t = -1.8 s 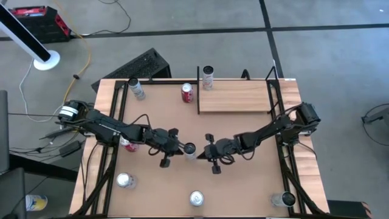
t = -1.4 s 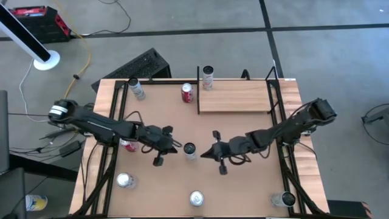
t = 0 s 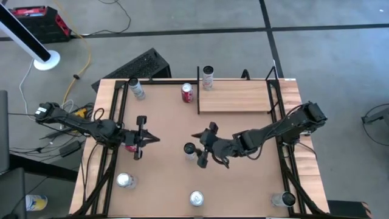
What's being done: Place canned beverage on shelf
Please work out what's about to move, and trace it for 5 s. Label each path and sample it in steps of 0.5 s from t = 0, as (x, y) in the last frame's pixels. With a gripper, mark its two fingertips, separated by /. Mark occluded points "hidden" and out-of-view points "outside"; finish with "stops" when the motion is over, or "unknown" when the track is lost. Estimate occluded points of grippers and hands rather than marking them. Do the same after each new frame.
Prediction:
slim silver can with black lid: (190, 151) (190, 151) (190, 151) (190, 151) (190, 151) (190, 151) (190, 151) (190, 151) (191, 152) (190, 151) (201, 135)
robot's right gripper: (188, 148)/(192, 137) (191, 151)/(195, 137) (187, 152)/(192, 138) (186, 153)/(190, 140) (185, 154)/(189, 140) (183, 158)/(185, 143) (185, 155)/(188, 141) (187, 154)/(191, 140) (187, 155)/(191, 141) (187, 155)/(190, 144) (198, 137)/(200, 125)

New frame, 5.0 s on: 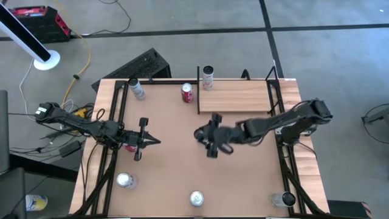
slim silver can with black lid: (201, 137) (206, 107) (206, 96) (208, 91) stops
robot's right gripper: (197, 140)/(199, 128) (203, 107)/(205, 96) (205, 94)/(207, 85) (204, 88)/(207, 79) (205, 89)/(207, 80) (205, 89)/(208, 80) (205, 91)/(209, 80) (202, 88)/(206, 77) (211, 105)/(214, 94) (236, 143)/(243, 135) (261, 180)/(272, 175)

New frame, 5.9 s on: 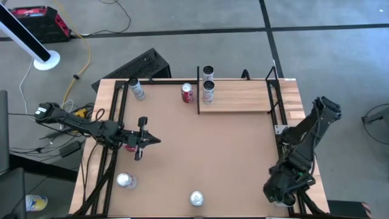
robot's right gripper: (284, 204)/(299, 198) (284, 202)/(298, 195) (284, 206)/(297, 199) (284, 205)/(298, 198) (283, 204)/(295, 197) (279, 195)/(288, 189) (268, 181)/(273, 178) (286, 199)/(295, 195) (284, 204)/(301, 196) (280, 204)/(296, 196) (281, 202)/(293, 196)

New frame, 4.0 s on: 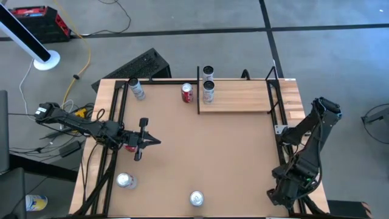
slim silver can with black lid: hidden hidden hidden (259, 165) (249, 148) (243, 135) (238, 132) stops
robot's right gripper: (284, 204)/(301, 196) (280, 204)/(296, 196) (281, 202)/(293, 196) (270, 182)/(281, 176) (247, 149)/(257, 145) (244, 134)/(254, 131) (242, 131)/(255, 128) (238, 132)/(249, 128) (229, 135)/(235, 125) (237, 134)/(239, 122) (243, 134)/(239, 122)

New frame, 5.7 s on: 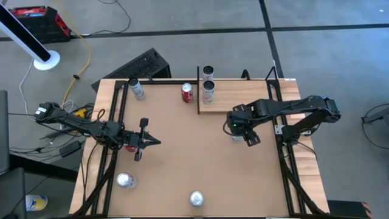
robot's right gripper: (243, 135)/(238, 124) (239, 131)/(237, 120) (233, 132)/(240, 123) (226, 129)/(235, 122) (229, 128)/(227, 115) (242, 132)/(237, 121) (242, 133)/(237, 122) (240, 129)/(240, 117) (239, 127)/(242, 115) (250, 142)/(250, 140) (242, 136)/(242, 135)

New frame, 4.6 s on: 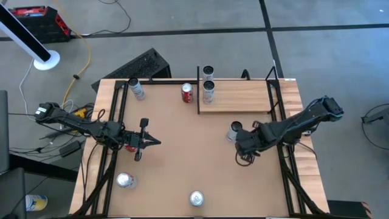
slim silver can with black lid: (234, 131) (234, 131) (234, 130) (234, 129) (233, 129) (233, 126) (220, 123) (208, 123) (208, 121) (204, 127) (198, 134)
robot's right gripper: (248, 141)/(248, 141) (241, 136)/(241, 136) (231, 137)/(231, 137) (230, 141)/(230, 141) (228, 138)/(228, 138) (221, 130)/(221, 129) (206, 130)/(206, 130) (197, 134)/(198, 134) (216, 119)/(217, 119) (218, 136)/(218, 136) (202, 138)/(202, 138)

